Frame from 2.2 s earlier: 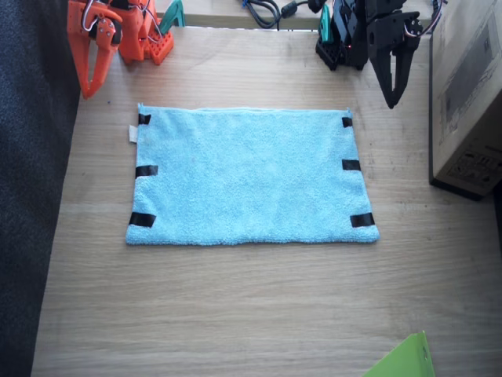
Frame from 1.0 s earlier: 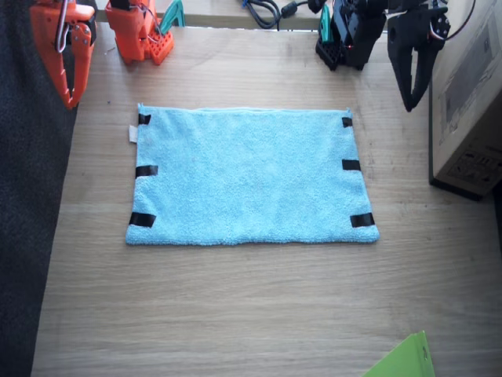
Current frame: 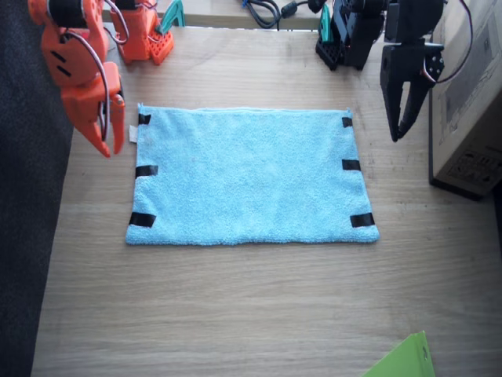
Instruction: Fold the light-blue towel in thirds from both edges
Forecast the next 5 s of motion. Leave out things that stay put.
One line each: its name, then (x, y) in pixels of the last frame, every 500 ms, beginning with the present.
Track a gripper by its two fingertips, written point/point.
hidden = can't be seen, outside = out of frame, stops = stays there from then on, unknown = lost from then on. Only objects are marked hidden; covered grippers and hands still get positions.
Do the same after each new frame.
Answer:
left gripper: (108, 156)/(116, 153) (120, 149)/(130, 144) (132, 142)/(144, 136) (135, 144)/(151, 137) (133, 144)/(150, 137) (131, 143)/(149, 137) (129, 143)/(147, 138) (129, 147)/(149, 141) (130, 151)/(150, 144) stops
right gripper: (395, 142)/(398, 139) (391, 143)/(395, 139) (387, 144)/(392, 141) (378, 146)/(390, 146) (362, 138)/(378, 140) (352, 132)/(370, 136) (351, 132)/(370, 136) (351, 134)/(370, 138) (350, 135)/(369, 139) (347, 136)/(366, 141) (344, 136)/(362, 142)

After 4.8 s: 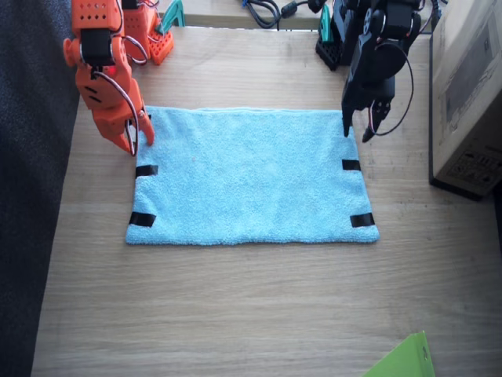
light-blue towel: (250, 177) (250, 177) (250, 177) (250, 177) (250, 177) (250, 177) (251, 177) (252, 177) (260, 178) (267, 177) (273, 176)
left gripper: (131, 152)/(151, 145) (131, 152)/(151, 145) (131, 152)/(151, 145) (132, 152)/(151, 145) (134, 152)/(145, 148) (138, 148)/(145, 146) (145, 141)/(150, 138) (151, 135)/(156, 131) (173, 130)/(177, 126) (198, 137)/(202, 133) (220, 139)/(223, 135)
right gripper: (346, 137)/(364, 142) (344, 137)/(361, 142) (347, 138)/(363, 143) (347, 139)/(361, 144) (346, 139)/(355, 140) (345, 137)/(351, 137) (344, 134)/(349, 134) (343, 130)/(348, 131) (340, 129)/(346, 130) (338, 128)/(344, 129) (335, 130)/(341, 131)

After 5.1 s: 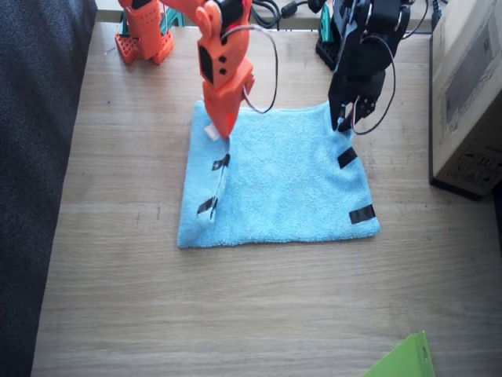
light-blue towel: (274, 176) (278, 175) (278, 175) (272, 175) (265, 175) (257, 175) (255, 174) stops
left gripper: (224, 139)/(227, 135) (236, 139)/(240, 134) (245, 133)/(256, 115) (222, 140)/(237, 121) (190, 149)/(208, 134) (158, 159)/(179, 147) (158, 159)/(179, 147) (158, 162)/(181, 148) (164, 163)/(186, 149) (130, 151)/(138, 146) (100, 125)/(103, 122)
right gripper: (334, 130)/(340, 131) (332, 132)/(338, 132) (330, 133)/(335, 133) (316, 125)/(321, 126) (298, 115)/(303, 117) (281, 105)/(285, 108) (269, 107)/(274, 110) (260, 114)/(264, 117) (255, 114)/(266, 136) (423, 124)/(429, 125) (417, 110)/(420, 108)

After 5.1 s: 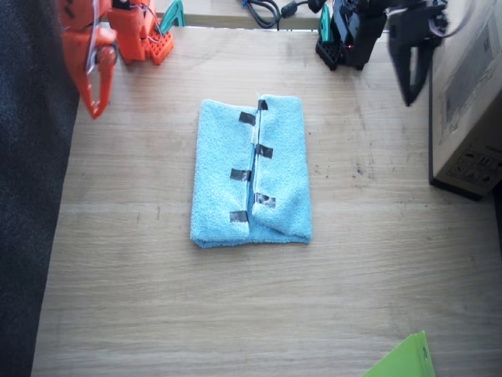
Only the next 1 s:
left gripper: (94, 119)/(97, 116) (91, 105)/(94, 103) (89, 97)/(93, 95)
right gripper: (407, 106)/(410, 104) (398, 106)/(401, 104) (393, 106)/(396, 104)

